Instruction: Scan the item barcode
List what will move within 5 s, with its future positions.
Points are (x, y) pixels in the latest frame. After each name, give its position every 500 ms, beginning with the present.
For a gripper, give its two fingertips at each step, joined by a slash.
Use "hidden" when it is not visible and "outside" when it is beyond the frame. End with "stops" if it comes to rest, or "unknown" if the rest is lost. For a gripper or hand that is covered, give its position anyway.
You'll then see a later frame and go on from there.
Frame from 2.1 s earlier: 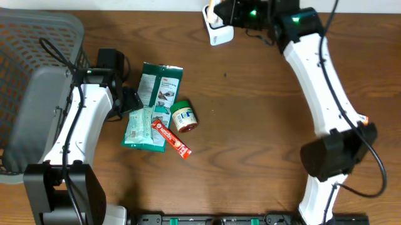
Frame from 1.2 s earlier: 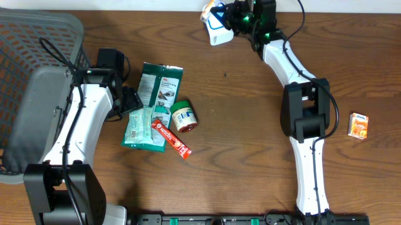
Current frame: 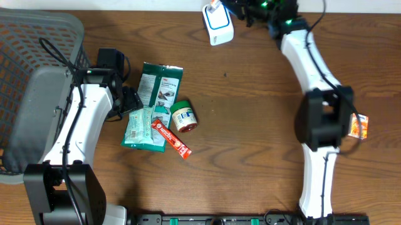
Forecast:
small orange tissue pack: (214, 4) (253, 55) (307, 106) (339, 118) hidden hidden (352, 117) stops
small orange tissue pack: (358, 126) hidden (358, 126) (363, 128) (369, 130) stops
robot's right gripper: (223, 0)/(223, 0) (259, 60)/(259, 60) (303, 104)/(303, 104) (343, 120)/(347, 121) (330, 113)/(362, 114) (296, 98)/(319, 106) (222, 88)/(237, 90) (175, 98)/(202, 89) (168, 110)/(194, 99) (171, 111)/(190, 102) (174, 109)/(188, 102)

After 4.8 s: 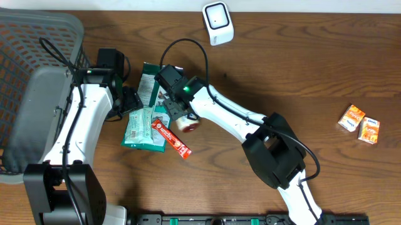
jar with green lid: (185, 116) (185, 119) (186, 120) (190, 117) (196, 114) stops
robot's right gripper: (173, 110)/(188, 103) (179, 105)/(194, 98) (168, 113)/(192, 101) (177, 112)/(193, 104) (186, 104)/(202, 96) (186, 106)/(202, 98) (186, 107)/(202, 98) (186, 107)/(201, 99) (185, 107)/(201, 99) (185, 109)/(203, 100) (186, 111)/(205, 101)

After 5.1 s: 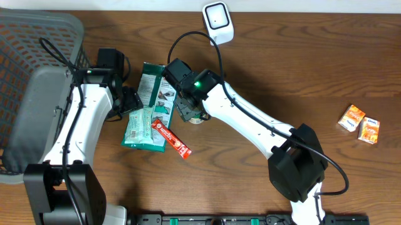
jar with green lid: (196, 111) (196, 111) (196, 111) (196, 111) (197, 111) (198, 112) hidden (227, 2) hidden (218, 9) (219, 9)
robot's right gripper: (185, 110)/(205, 100) (184, 97)/(215, 92) (179, 112)/(208, 105) (185, 118)/(207, 112) (181, 114)/(206, 108) (189, 113)/(206, 108) (199, 83)/(220, 77) (219, 10)/(243, 6) outside (209, 17)/(225, 13) (209, 16)/(225, 12)

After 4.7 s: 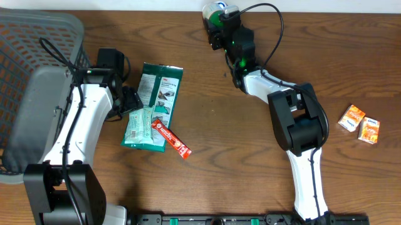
small orange tissue pack: (352, 117) (352, 117) (352, 117) (352, 117) (352, 117) (352, 117) (352, 119) (352, 119) hidden hidden (366, 124)
small orange tissue pack: (369, 130) (369, 130) (369, 130) (369, 130) (369, 130) hidden hidden hidden hidden hidden (383, 133)
jar with green lid: (216, 14) (221, 6) (236, 11) (259, 44) (293, 97) (326, 114) (328, 116) (326, 116) (339, 119) (350, 122) (352, 121)
robot's right gripper: (208, 19)/(224, 14) (213, 7)/(229, 3) (215, 9)/(232, 5) (250, 63)/(269, 61) (281, 94)/(300, 93) (313, 108)/(337, 111) (312, 100)/(343, 107) (297, 94)/(299, 94) (325, 111)/(325, 111) (307, 99)/(318, 104) (203, 109)/(215, 104)

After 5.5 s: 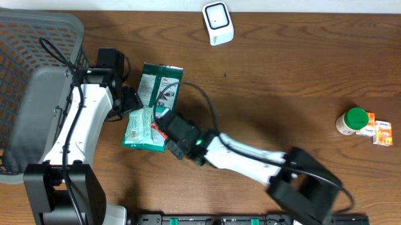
red Nescafe stick sachet: (171, 139) (172, 137) (173, 134) (174, 134) (173, 135) (172, 136) (172, 131) (174, 121) (173, 117) (170, 123) (170, 131)
robot's right gripper: (171, 141)/(180, 131) (175, 140)/(178, 137) (176, 138)/(180, 135) (187, 131)/(187, 131) (185, 123)/(191, 117) (176, 142)/(180, 134) (175, 139)/(175, 139) (180, 120)/(180, 120) (177, 122)/(177, 122) (167, 132)/(167, 132) (169, 137)/(173, 135)

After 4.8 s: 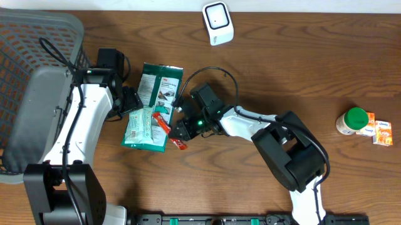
red Nescafe stick sachet: (170, 131) (170, 131) (171, 131) hidden hidden (170, 111) (164, 119) (170, 122) (176, 117) (189, 110) (202, 108)
robot's right gripper: (169, 136)/(171, 135) (169, 135)/(175, 132) (175, 117)/(185, 111) (162, 127)/(169, 120) (168, 124)/(168, 124) (163, 97)/(163, 97) (156, 111)/(156, 111) (159, 120)/(161, 119) (164, 114)/(169, 110) (165, 111)/(178, 106) (180, 111)/(202, 101)

